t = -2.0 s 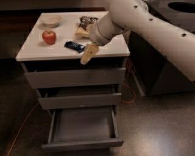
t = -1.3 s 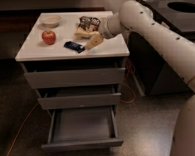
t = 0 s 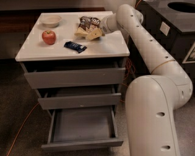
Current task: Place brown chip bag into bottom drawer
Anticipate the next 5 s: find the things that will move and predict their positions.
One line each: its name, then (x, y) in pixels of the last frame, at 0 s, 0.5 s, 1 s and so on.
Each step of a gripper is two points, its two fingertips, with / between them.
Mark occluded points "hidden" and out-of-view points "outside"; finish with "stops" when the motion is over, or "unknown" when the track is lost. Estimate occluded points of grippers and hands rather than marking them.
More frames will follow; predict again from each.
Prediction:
brown chip bag: (90, 27) (91, 26) (93, 24) (97, 24) (101, 26) (94, 34) (87, 43) (83, 50) (79, 59) (73, 67) (69, 88)
dark blue snack bar: (75, 47) (75, 47) (75, 47) (75, 47) (75, 47) (73, 47) (71, 48) (69, 48) stops
robot gripper: (87, 38)/(87, 33) (89, 36)/(89, 31) (92, 34)/(92, 31) (99, 28)/(99, 26) (105, 22)/(104, 21) (94, 37)/(94, 36) (84, 52)/(83, 51) (77, 59)/(77, 57) (73, 67)/(73, 66) (67, 76)/(67, 74) (67, 83)/(67, 81)

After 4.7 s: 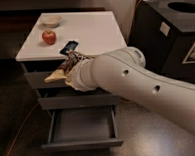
brown chip bag: (72, 69) (68, 98) (74, 104) (83, 103) (87, 105) (89, 106) (89, 106) (90, 113) (91, 114) (91, 114) (91, 116)
robot gripper: (65, 79)/(65, 76) (68, 85)/(68, 83) (75, 89)/(75, 87) (84, 91)/(83, 89) (88, 94)/(87, 92) (89, 96)/(88, 95) (87, 100)/(87, 98) (89, 104)/(88, 103) (91, 108)/(90, 106) (91, 108)/(90, 107) (91, 112)/(90, 111)

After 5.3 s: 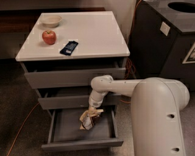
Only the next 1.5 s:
brown chip bag: (90, 119) (90, 124) (90, 128) (89, 132)
robot gripper: (90, 115)/(90, 114) (90, 120)/(89, 118) (89, 123)/(89, 122) (90, 127)/(91, 122)

